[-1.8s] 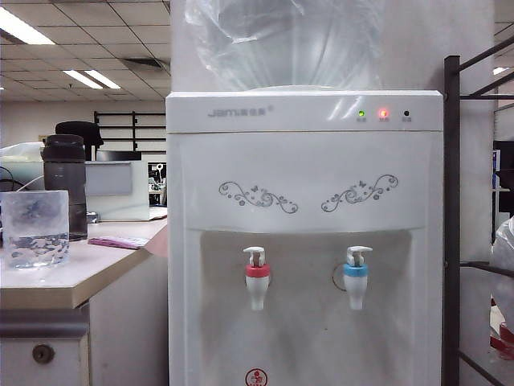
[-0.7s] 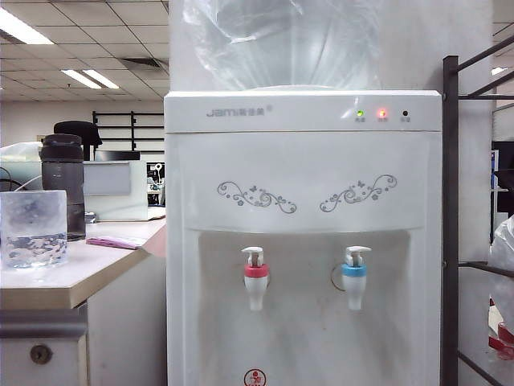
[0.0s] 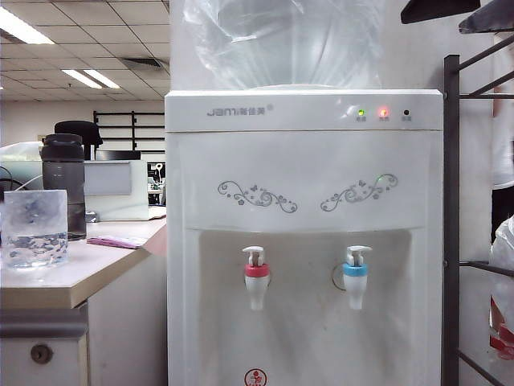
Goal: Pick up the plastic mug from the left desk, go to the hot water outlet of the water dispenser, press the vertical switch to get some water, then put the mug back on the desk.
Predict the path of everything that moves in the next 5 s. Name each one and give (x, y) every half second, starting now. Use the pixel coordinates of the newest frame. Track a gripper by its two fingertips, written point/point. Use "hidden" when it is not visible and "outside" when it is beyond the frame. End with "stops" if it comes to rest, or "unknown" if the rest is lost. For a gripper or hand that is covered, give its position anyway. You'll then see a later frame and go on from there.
clear plastic mug: (34, 229) (34, 229) (31, 230) (19, 234) (107, 243) (178, 276) (212, 290) (231, 262) (250, 261) (268, 264) (267, 311)
robot's left gripper: outside outside outside outside (39, 234)/(43, 233) (164, 249)/(168, 249) (166, 283)/(170, 284) (188, 248)/(192, 248) (188, 295)/(192, 296) (224, 245)/(228, 245) (229, 290)/(233, 291)

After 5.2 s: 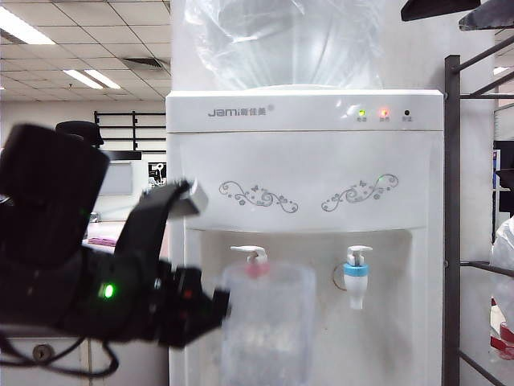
clear plastic mug: (267, 328) (270, 339) (295, 351) (295, 363) (268, 371) (250, 372) (246, 365) (254, 352) (262, 339) stops
robot's left gripper: (225, 312)/(229, 313) (224, 321)/(228, 322) (280, 324)/(283, 325) (251, 352)/(255, 352) (222, 368)/(226, 368) (200, 378)/(204, 378) (194, 359)/(198, 359) (218, 326)/(222, 326) stops
robot's right gripper: (403, 16)/(460, 27) (403, 16)/(460, 27) (403, 16)/(460, 27) (403, 16)/(460, 27) (403, 16)/(460, 27) (403, 16)/(460, 27) (403, 16)/(460, 27) (403, 16)/(460, 27) (403, 16)/(460, 27) outside/(447, 34) (349, 80)/(363, 94)

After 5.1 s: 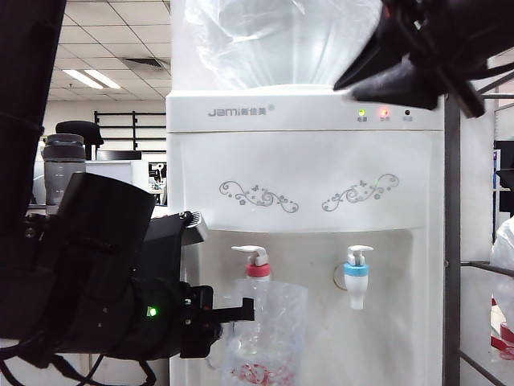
robot's right gripper: (336, 85)/(348, 97) (243, 145)/(244, 145) (216, 214)/(217, 215) (262, 253)/(262, 252) (234, 228)/(235, 228) (240, 255)/(241, 255) (242, 261)/(243, 261) stops

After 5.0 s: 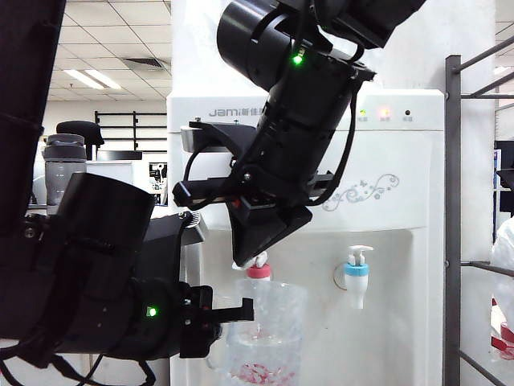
clear plastic mug: (263, 338) (263, 338) (263, 338) (263, 338) (263, 338) (263, 338) (263, 338) (263, 338) (263, 338) (262, 340) (260, 352)
robot's left gripper: (217, 326)/(222, 326) (217, 326)/(222, 326) (217, 326)/(222, 326) (217, 326)/(222, 326) (217, 326)/(222, 326) (217, 326)/(222, 326) (217, 326)/(222, 326) (217, 326)/(222, 326) (217, 326)/(222, 326) (218, 326)/(222, 326) (216, 342)/(220, 342)
robot's right gripper: (243, 261)/(244, 261) (243, 261)/(244, 261) (243, 261)/(244, 261) (260, 255)/(261, 255) (305, 169)/(306, 169) (356, 71)/(357, 71) outside outside stops

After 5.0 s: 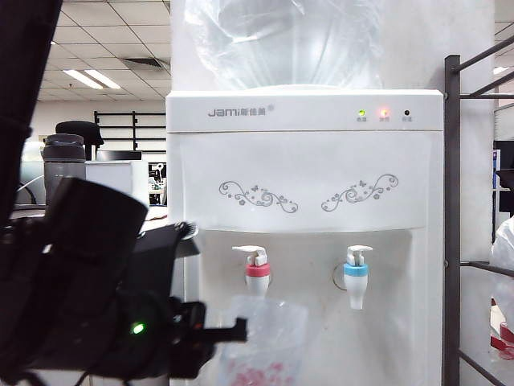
clear plastic mug: (260, 352) (272, 355) (281, 322) (244, 248) (166, 163) (34, 166) (37, 202) (34, 228) (31, 230) stops
robot's left gripper: (215, 344)/(219, 344) (226, 346)/(230, 347) (244, 301)/(248, 302) (212, 220)/(216, 220) (127, 161)/(131, 160) outside outside outside outside outside/(2, 233) outside

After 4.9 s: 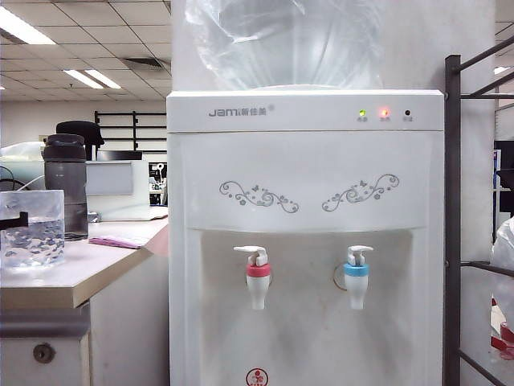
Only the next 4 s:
robot's left gripper: outside/(1, 235) outside outside outside outside stops

